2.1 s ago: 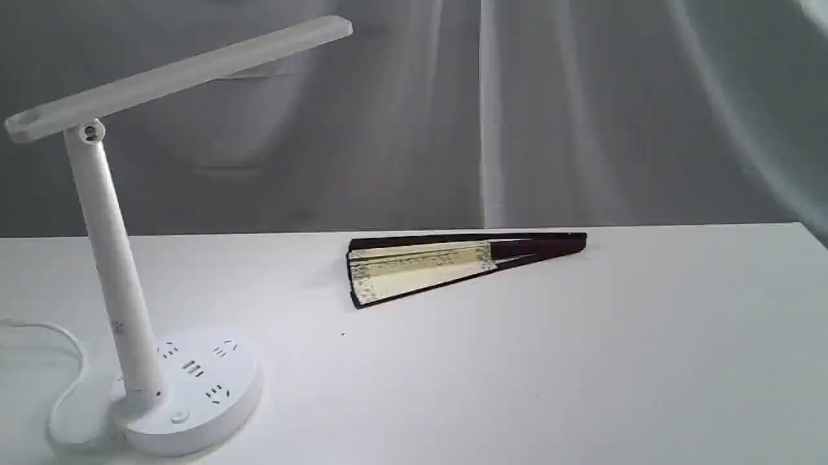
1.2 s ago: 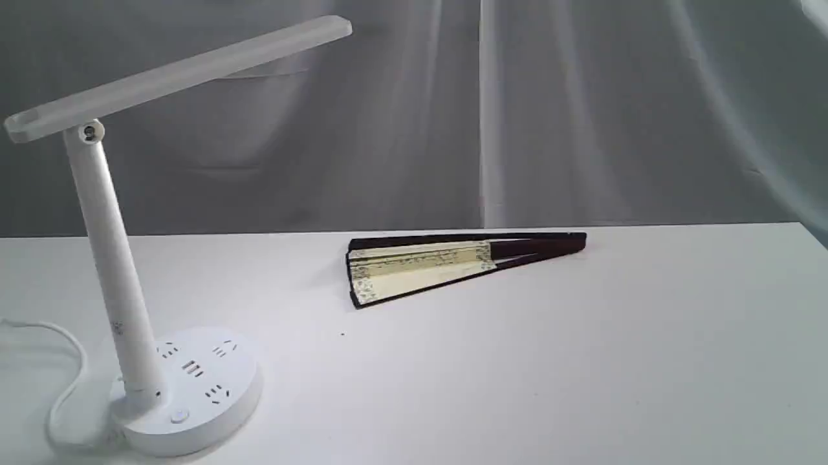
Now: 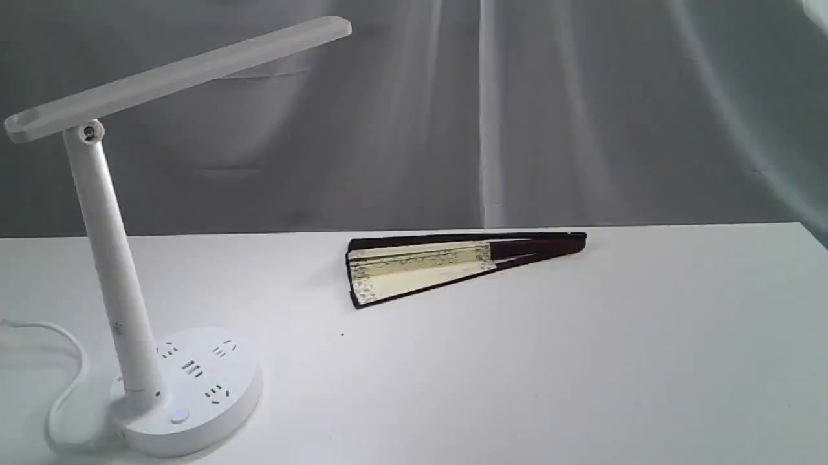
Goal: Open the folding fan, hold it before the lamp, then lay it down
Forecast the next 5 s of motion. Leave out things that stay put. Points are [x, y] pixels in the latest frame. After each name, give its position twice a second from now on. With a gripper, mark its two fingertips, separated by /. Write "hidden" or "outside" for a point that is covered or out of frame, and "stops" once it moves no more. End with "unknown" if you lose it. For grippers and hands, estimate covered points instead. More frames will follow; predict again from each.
robot's left gripper: outside outside outside outside [29, 366]/[55, 374] [179, 360]/[197, 376] [164, 285]/[164, 285] [158, 386]/[183, 361] [221, 422]/[229, 370] [249, 388]/[254, 338] [270, 380]/[280, 330]
robot's right gripper: outside outside [780, 232]/[814, 233] [681, 251]/[726, 253] [666, 258]/[709, 259] [666, 257]/[709, 259] [668, 247]/[711, 248] [659, 260]/[701, 263] [610, 228]/[648, 234] [565, 197]/[602, 200] [554, 186]/[590, 188]

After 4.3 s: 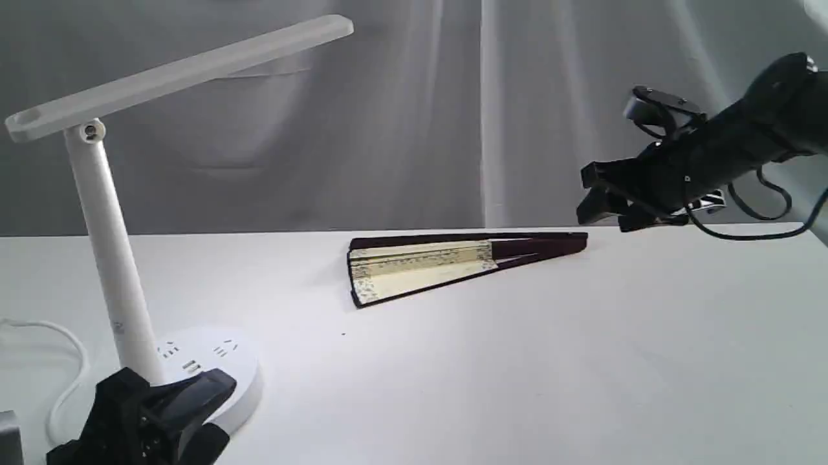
folding paper fan: [446, 262] [446, 262] [446, 262] [446, 263] [445, 269] [438, 283] [437, 285] [434, 285] [435, 285] [435, 280] [435, 273]
robot's left gripper: [229, 416]/[234, 365] [269, 370]/[275, 320] [273, 381]/[283, 331] [277, 384]/[288, 335] [278, 385]/[289, 336] [286, 389]/[298, 340] [297, 398]/[310, 350] [298, 400]/[308, 349] [298, 400]/[308, 349] [299, 400]/[308, 349] [299, 389]/[306, 337]
robot's right gripper: [577, 205]/[615, 211] [553, 193]/[590, 198] [558, 168]/[592, 175] [511, 184]/[541, 190] [506, 219]/[533, 225] [497, 250]/[524, 255] [486, 240]/[519, 247] [501, 267]/[531, 271] [491, 275]/[511, 280] [486, 277]/[493, 279] [479, 243]/[485, 247]

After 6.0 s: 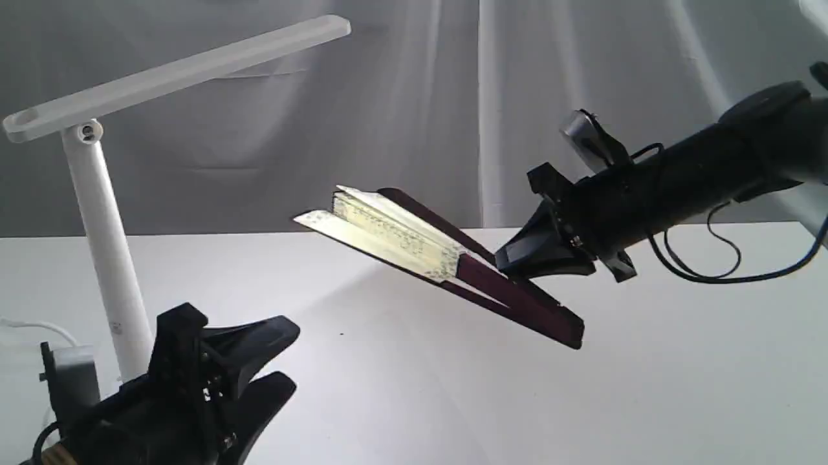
folding paper fan: [437, 262] [432, 308] [425, 299] [399, 324] [393, 327] [397, 325] [404, 332] [409, 343] [406, 348] [401, 352] [408, 343]
robot's left gripper: [294, 369]/[297, 316] [303, 354]/[311, 300] [341, 327]/[344, 276] [351, 332]/[352, 282] [354, 313]/[355, 304] [356, 302]/[356, 301] [378, 299]/[377, 298] [396, 321]/[396, 319] [394, 321]/[394, 320] [394, 340]/[394, 339] [394, 337]/[394, 336]
robot's right gripper: [495, 253]/[501, 258] [494, 306]/[500, 312] [497, 290]/[503, 295] [473, 313]/[480, 318] [464, 318]/[471, 322] [464, 317]/[472, 323] [439, 276]/[468, 303] [421, 242]/[435, 282] [422, 245]/[432, 276] [395, 264]/[406, 293] [407, 269]/[409, 275]

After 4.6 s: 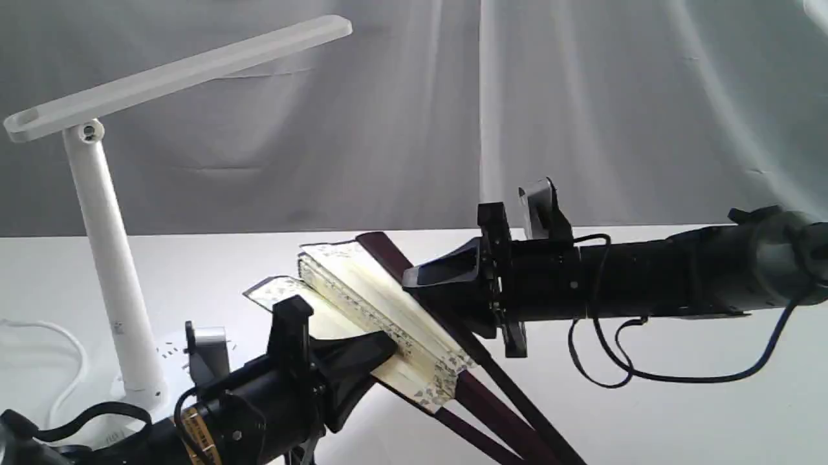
folding paper fan: [400, 353] [410, 341] [433, 307] [421, 284] [408, 268] [405, 256] [417, 246] [420, 233] [412, 216] [398, 191] [374, 161]
robot's left gripper: [394, 339]/[394, 338] [393, 336]/[393, 335] [393, 321]/[393, 320] [377, 315]/[377, 313] [350, 294]/[350, 293] [339, 286]/[339, 285] [334, 282]/[334, 281] [336, 285]/[336, 284] [318, 255]/[318, 254] [293, 228]/[293, 226] [272, 217]/[272, 215]
robot's right gripper: [396, 267]/[405, 291] [420, 260]/[422, 265] [478, 229]/[479, 235] [536, 211]/[536, 218] [582, 203]/[582, 211] [615, 199]/[614, 208] [643, 203]/[642, 212] [661, 207]/[661, 216] [661, 201]/[660, 210] [653, 133]/[652, 142] [634, 116]/[633, 125]

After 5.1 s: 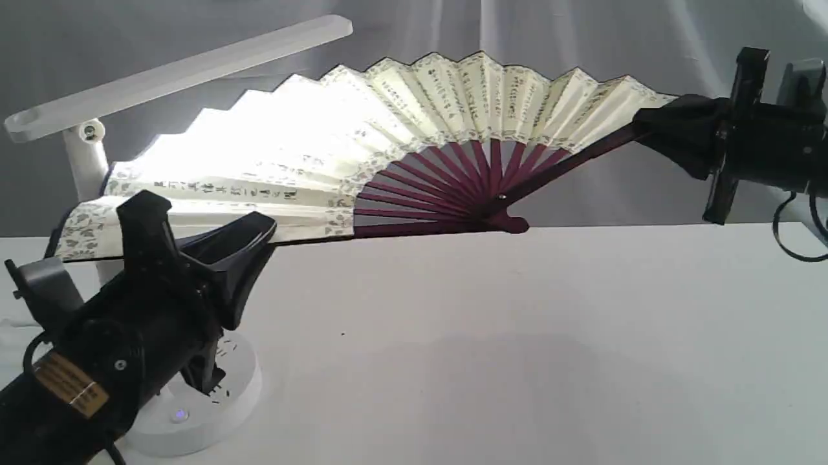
folding paper fan: [369, 155] [370, 144] [371, 133] [373, 124] [373, 125] [378, 146] [386, 164] [398, 191] [411, 219] [431, 260] [453, 306]
robot's left gripper: [271, 217]/[270, 215] [268, 190]/[268, 188] [268, 190]/[267, 189] [268, 190]/[267, 189] [269, 191]/[269, 190] [285, 210]/[285, 209] [294, 224]/[294, 223] [301, 239]/[301, 237] [308, 265]/[308, 264] [337, 311]/[337, 310] [350, 355]/[350, 353]
robot's right gripper: [633, 109]/[632, 118] [634, 69]/[633, 79] [634, 70]/[633, 80] [635, 71]/[634, 81] [634, 71]/[633, 81] [629, 102]/[629, 112] [627, 119]/[628, 129] [629, 139]/[632, 150] [632, 166]/[636, 177] [659, 219]/[663, 230] [667, 262]/[672, 272]

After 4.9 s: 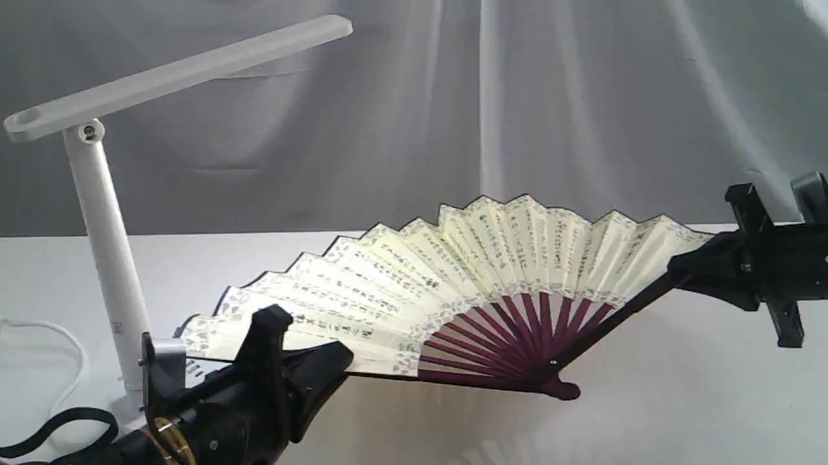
folding paper fan: [450, 300] [466, 329] [466, 337] [467, 338] [464, 338] [475, 345] [493, 355] [507, 363] stops
robot's left gripper: [348, 348]/[348, 346] [353, 375]/[353, 373] [358, 372]/[358, 370] [359, 377]/[359, 376] [358, 375]/[358, 373] [368, 383]/[369, 381] [398, 377]/[399, 376] [390, 424]/[407, 395] [382, 434]/[413, 384] [336, 395]/[381, 361] [345, 369]/[354, 366]
robot's right gripper: [664, 256]/[669, 266] [664, 285]/[669, 295] [663, 299]/[668, 309] [667, 303]/[673, 313] [669, 312]/[682, 332] [699, 309]/[723, 348] [701, 254]/[720, 291] [699, 248]/[718, 284] [697, 250]/[718, 285] [695, 249]/[715, 284] [674, 271]/[695, 297]

